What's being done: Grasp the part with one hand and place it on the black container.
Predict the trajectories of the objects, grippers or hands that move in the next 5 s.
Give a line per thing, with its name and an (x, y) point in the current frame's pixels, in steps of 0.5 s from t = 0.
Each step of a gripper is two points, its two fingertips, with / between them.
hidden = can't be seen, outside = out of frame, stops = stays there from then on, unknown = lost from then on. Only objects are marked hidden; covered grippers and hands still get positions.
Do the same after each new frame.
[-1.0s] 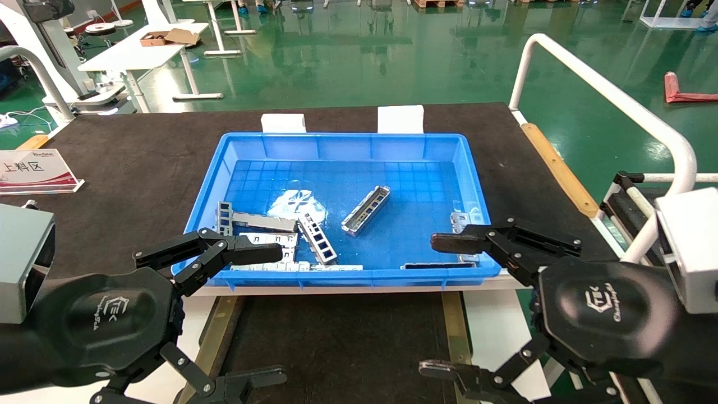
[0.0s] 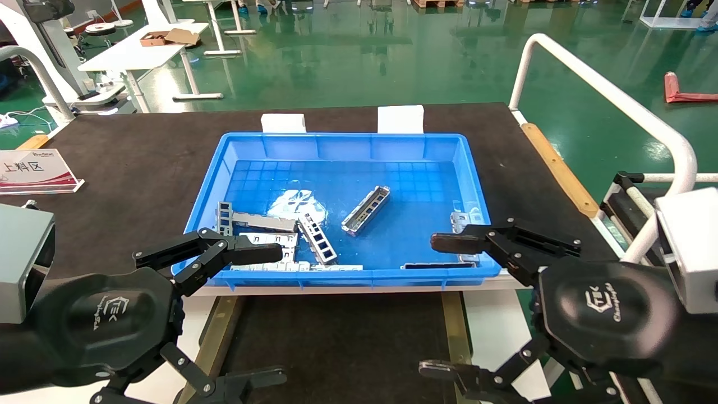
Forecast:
gray slotted metal part: (366, 210) (366, 210) (366, 210) (366, 210) (366, 210) (366, 210) (366, 210) (366, 210) (366, 210) (369, 210) (391, 192)
robot's left gripper: (274, 359)/(272, 262) (283, 353)/(280, 259) (315, 320)/(304, 247) (342, 271)/(324, 219) (362, 231)/(340, 193) (374, 223)/(349, 191) (368, 221)/(342, 194) (362, 224)/(336, 200) (358, 230)/(338, 212) (356, 228)/(346, 219) (368, 213)/(362, 205)
robot's right gripper: (468, 358)/(468, 259) (468, 357)/(468, 259) (468, 357)/(468, 259) (468, 357)/(468, 259) (468, 357)/(468, 259) (468, 357)/(468, 259) (468, 357)/(468, 259) (467, 356)/(468, 260) (459, 344)/(461, 267) (450, 321)/(452, 283) (448, 306)/(448, 297)

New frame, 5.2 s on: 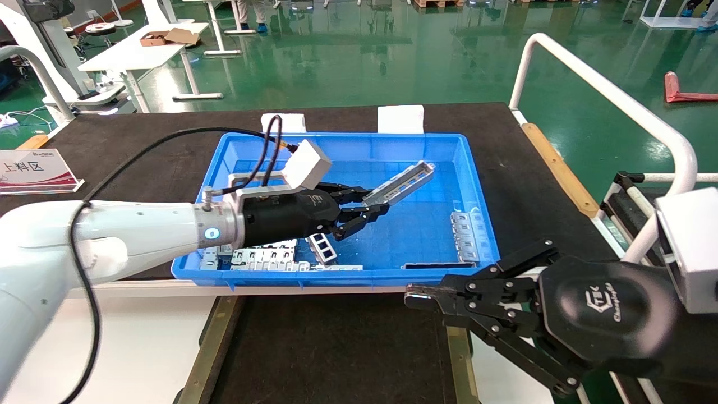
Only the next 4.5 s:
gray slotted metal part: (399, 185) (409, 226) (395, 307) (380, 367) (359, 347) (351, 331) (349, 320) stops
robot's left gripper: (376, 210)/(370, 202) (374, 249)/(370, 237) (356, 340)/(354, 325) (351, 393)/(347, 380) (343, 375)/(336, 368) (344, 350)/(336, 347) (346, 339)/(337, 338) (344, 338)/(336, 338) (347, 337)/(336, 337) (357, 343)/(335, 336)
robot's right gripper: (448, 304)/(448, 299) (448, 304)/(448, 299) (448, 304)/(448, 299) (448, 304)/(448, 299) (448, 304)/(448, 299) (448, 304)/(448, 299) (448, 304)/(448, 299) (448, 304)/(448, 299) (448, 309)/(449, 294) (452, 328)/(454, 278)

